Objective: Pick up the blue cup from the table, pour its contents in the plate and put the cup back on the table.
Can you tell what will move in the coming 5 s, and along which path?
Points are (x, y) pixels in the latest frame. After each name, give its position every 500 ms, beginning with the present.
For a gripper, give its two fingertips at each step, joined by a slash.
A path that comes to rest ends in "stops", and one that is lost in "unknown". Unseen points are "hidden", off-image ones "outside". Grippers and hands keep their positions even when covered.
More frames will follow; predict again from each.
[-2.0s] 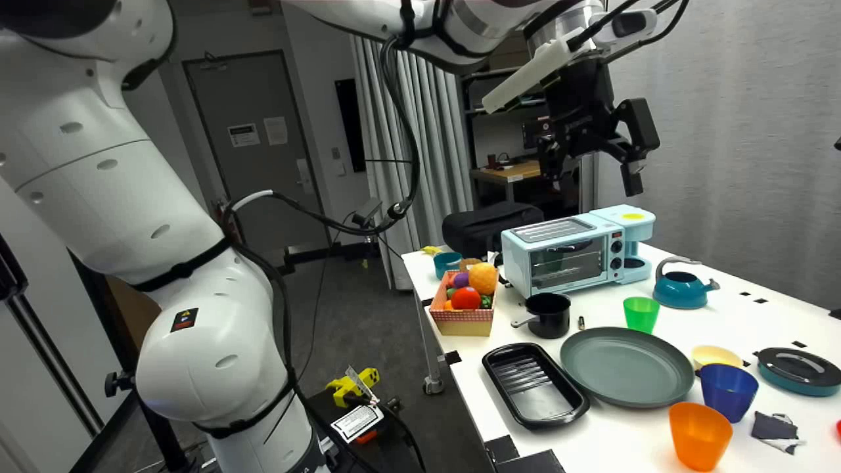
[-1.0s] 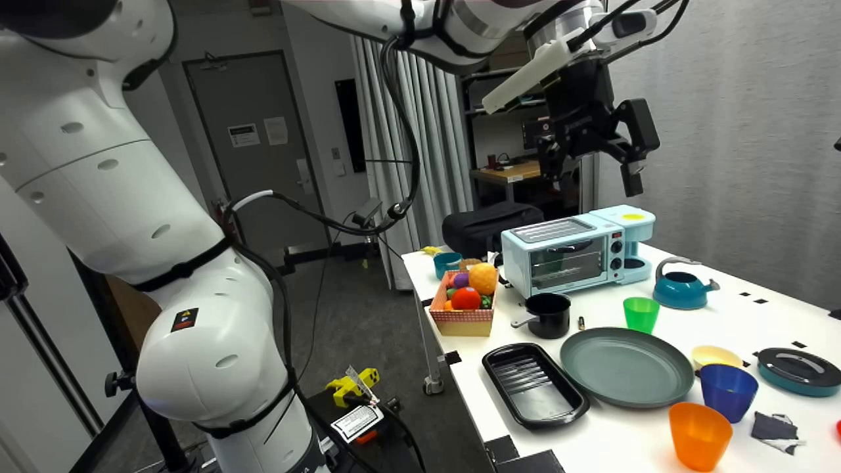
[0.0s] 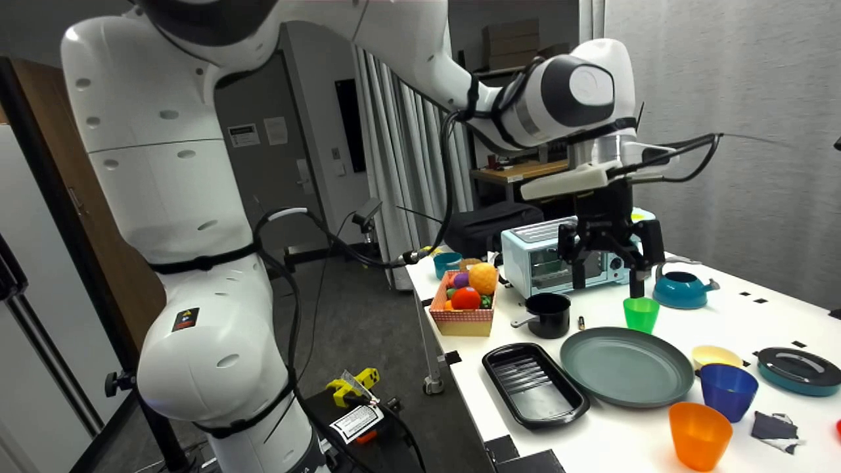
gripper: (638, 297)/(584, 290) (668, 323)/(620, 310) (707, 324)/(656, 310) (706, 328)/(657, 315) (708, 361)/(668, 345) (726, 383)/(694, 365) (727, 383)/(700, 367) (731, 378)/(707, 362) (730, 379)/(713, 363) (719, 385)/(711, 374) (723, 380)/(722, 379)

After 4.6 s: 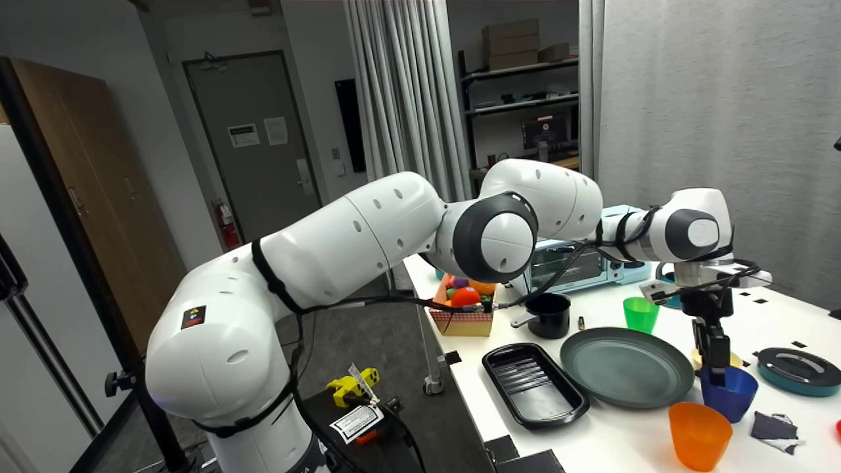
blue cup: (728, 393) (735, 387) (761, 332) (740, 285) (714, 279) (686, 291) (670, 288) (656, 281) (651, 268) (659, 244) (668, 214)
yellow toy fry: hidden hidden hidden hidden hidden hidden hidden hidden hidden (666, 242) (673, 216)
gripper: (719, 385)/(711, 376) (728, 376)/(728, 375) (758, 317)/(757, 316) (731, 267)/(730, 266) (703, 268)/(701, 267) (669, 281)/(667, 280) (663, 282)/(662, 281) (652, 277)/(651, 277) (629, 264)/(628, 263) (644, 239)/(642, 239) (657, 211)/(655, 210)

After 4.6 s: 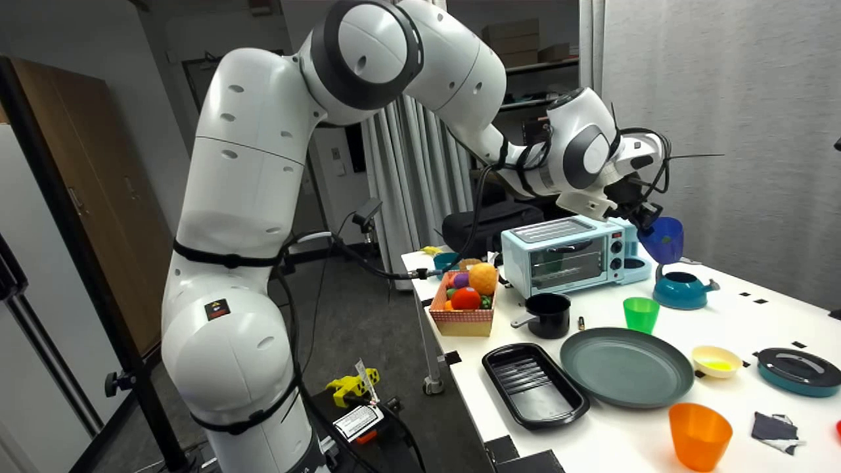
blue cup: (661, 239) (669, 208) (677, 177) (666, 155) (667, 157) (673, 147) (682, 143) (692, 141) (701, 167) (723, 222) (723, 283)
yellow toy fry: (666, 242) (675, 210) (684, 178) (672, 156) (664, 168) (666, 162) (639, 241) (605, 342) (594, 378) stops
yellow toy fry: hidden hidden (685, 180) (672, 170) (679, 169) (681, 160) (668, 241) (653, 345) (649, 381) stops
gripper: (649, 232)/(647, 232) (660, 206)/(658, 205) (673, 174)/(671, 173) (648, 148)/(647, 148) (647, 152)/(645, 152) (657, 142)/(656, 141) (652, 127)/(651, 126) (674, 128)/(672, 128) (678, 154)/(677, 154) (713, 209)/(712, 208) (711, 288)/(710, 287)

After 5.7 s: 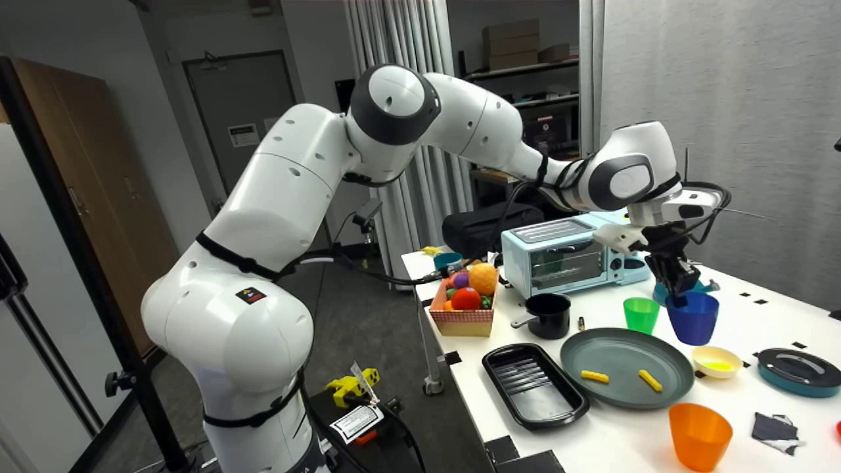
blue cup: (692, 318) (696, 335) (702, 354) (709, 373) (714, 386) stops
gripper: (681, 305)/(680, 304) (685, 321)/(684, 320) (702, 345)/(701, 344) (707, 358)/(705, 356) (701, 369)/(693, 363) (711, 359)/(687, 342) (729, 312)/(700, 294) (701, 260)/(671, 245) (658, 248)/(625, 233) (641, 260)/(606, 244) (635, 263)/(599, 247)

